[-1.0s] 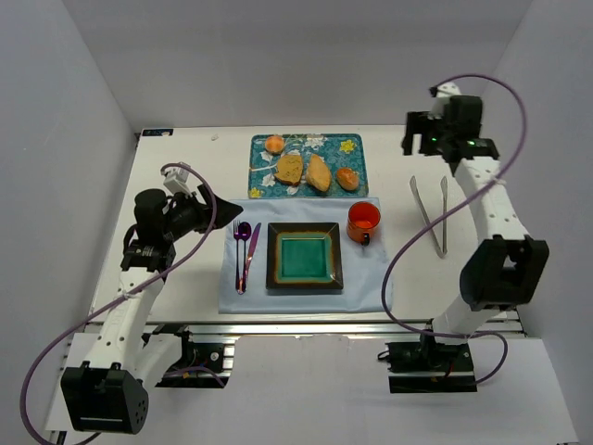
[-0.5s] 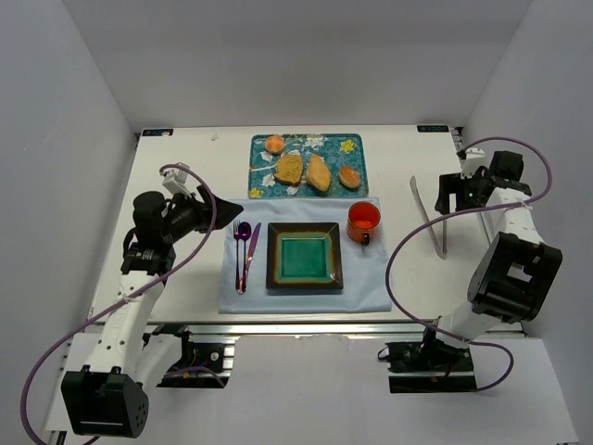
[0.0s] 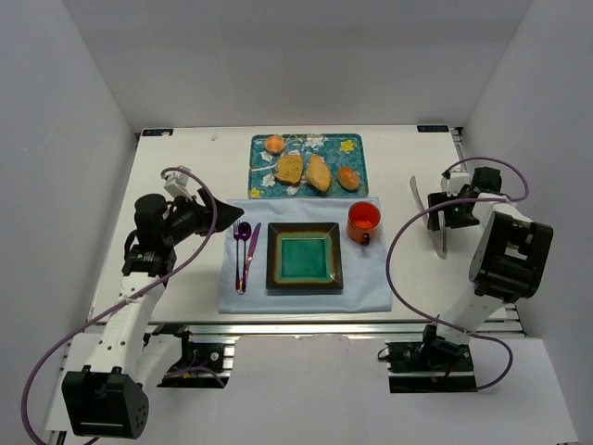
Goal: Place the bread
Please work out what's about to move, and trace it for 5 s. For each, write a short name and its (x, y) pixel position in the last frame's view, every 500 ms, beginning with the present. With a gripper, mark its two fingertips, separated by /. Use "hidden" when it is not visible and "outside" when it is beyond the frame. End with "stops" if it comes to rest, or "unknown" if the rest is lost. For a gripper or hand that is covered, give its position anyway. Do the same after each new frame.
metal tongs: (432, 215) (431, 214) (421, 198) (354, 138) (309, 141) (294, 150) (298, 158) (299, 158) (298, 158) (291, 150) (314, 190)
small round bread bun: (274, 144) (274, 144) (274, 144) (274, 144) (274, 144) (274, 144) (274, 144) (274, 143) (274, 141) (266, 136) (283, 184)
robot's right gripper: (429, 227)/(453, 223) (424, 226)/(445, 222) (430, 211)/(431, 211) (351, 144)/(359, 141) (309, 149)/(319, 142) (297, 160)/(307, 150) (297, 165)/(308, 154) (297, 165)/(308, 154) (299, 168)/(305, 161) (294, 158)/(299, 153) (319, 189)/(323, 185)

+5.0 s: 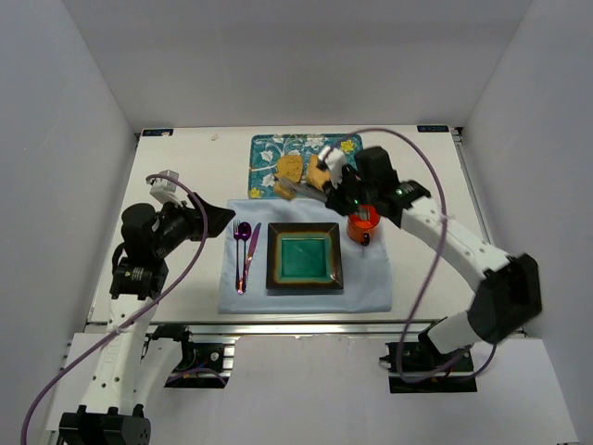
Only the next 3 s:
metal tongs: (317, 194) (342, 252) (343, 258) (342, 250) (360, 231) (410, 220) (420, 222)
small round bread bun: (284, 189) (304, 246) (302, 253) (299, 259) stops
robot's right gripper: (326, 205)/(329, 200) (348, 260)/(351, 255) (349, 267)/(355, 253) (347, 269)/(353, 254) (381, 208)/(388, 204) (421, 223)/(432, 223) (414, 230)/(439, 229)

